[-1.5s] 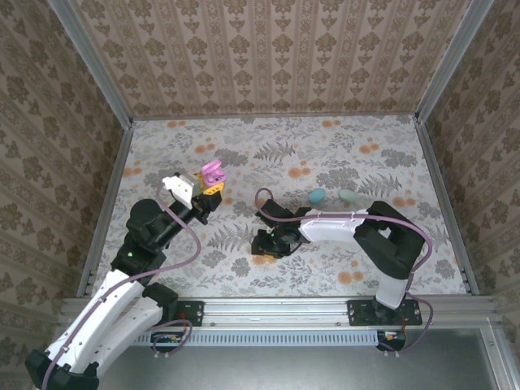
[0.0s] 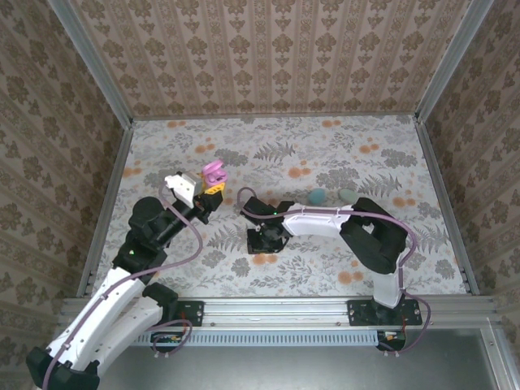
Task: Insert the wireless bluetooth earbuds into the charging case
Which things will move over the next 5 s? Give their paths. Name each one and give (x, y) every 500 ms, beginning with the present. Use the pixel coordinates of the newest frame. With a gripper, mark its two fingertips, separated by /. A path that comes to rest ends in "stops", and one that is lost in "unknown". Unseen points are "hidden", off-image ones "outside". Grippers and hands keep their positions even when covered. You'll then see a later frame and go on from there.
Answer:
pink charging case: (214, 173) (231, 182) (249, 192) (255, 193) (256, 193) (257, 193) (256, 193) (256, 192) (256, 190) stops
robot's left gripper: (212, 176)/(222, 183) (227, 183)/(235, 189) (248, 195)/(254, 203) (253, 196)/(258, 205) (254, 196)/(259, 204) (255, 195)/(260, 204) (255, 194)/(260, 203) (255, 194)/(260, 203) (255, 192)/(260, 201) (255, 191)/(260, 200) (259, 189)/(264, 199)
robot's right gripper: (254, 251)/(259, 251) (271, 223)/(276, 223) (277, 196)/(282, 196) (272, 195)/(277, 195) (266, 193)/(271, 193) (264, 194)/(269, 193) (261, 193)/(268, 192) (259, 193)/(268, 192) (259, 191)/(268, 189) (276, 169)/(288, 171) (262, 169)/(274, 174)

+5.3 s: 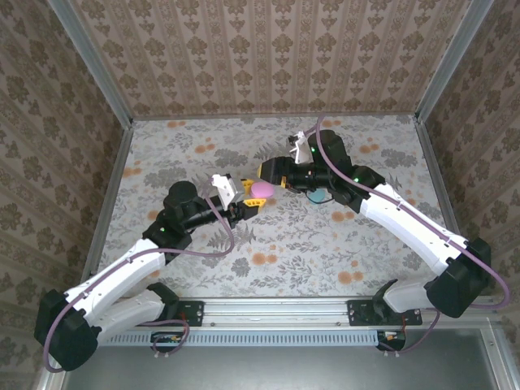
pink charging case: (262, 190) (261, 188) (260, 185) (258, 182) (264, 187) (282, 211) (284, 221) (286, 225) stops
robot's left gripper: (259, 188)/(264, 198) (258, 186)/(263, 196) (257, 181)/(262, 191) (256, 179)/(262, 189) (251, 176)/(265, 198) (230, 179)/(250, 201) (229, 179)/(250, 200) (231, 180)/(252, 200) (214, 174)/(242, 191) (147, 187)/(177, 185) (156, 190)/(184, 189)
robot's right gripper: (258, 173)/(270, 178) (262, 176)/(274, 182) (255, 179)/(261, 187) (256, 181)/(258, 187) (266, 181)/(268, 185) (281, 206)/(286, 210) (280, 219)/(285, 223) (283, 222)/(291, 228) (310, 195)/(333, 202) (357, 193)/(387, 196) (345, 186)/(373, 185)

